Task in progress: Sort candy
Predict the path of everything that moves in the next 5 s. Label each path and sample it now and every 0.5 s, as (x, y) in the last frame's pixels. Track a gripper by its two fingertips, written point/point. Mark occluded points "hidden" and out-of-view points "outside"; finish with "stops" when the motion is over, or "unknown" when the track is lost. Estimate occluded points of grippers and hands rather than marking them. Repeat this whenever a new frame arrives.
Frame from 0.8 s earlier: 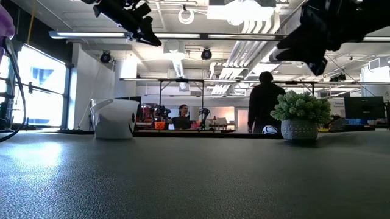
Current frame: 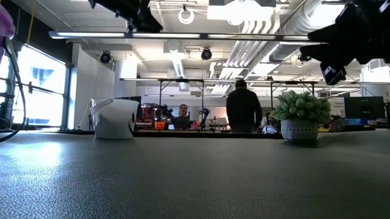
left gripper: (163, 27)/(160, 32) (164, 12)/(161, 17) (165, 8)/(162, 14) (166, 7)/(163, 13) (166, 7)/(163, 13) (166, 6)/(164, 12) (171, 4)/(168, 9) (173, 17)/(171, 21) (167, 54)/(165, 60) (150, 71)/(148, 76) (137, 82)/(136, 88)
right gripper: (308, 36)/(300, 49) (302, 59)/(298, 71) (303, 68)/(299, 78) (307, 68)/(302, 79) (313, 51)/(308, 64) (318, 38)/(312, 52) (320, 34)/(313, 48) stops

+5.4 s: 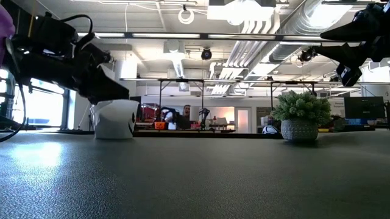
left gripper: (129, 91)/(129, 97) (122, 100)/(121, 106) (116, 76)/(115, 82) (110, 66)/(110, 73) (108, 63)/(108, 71) stops

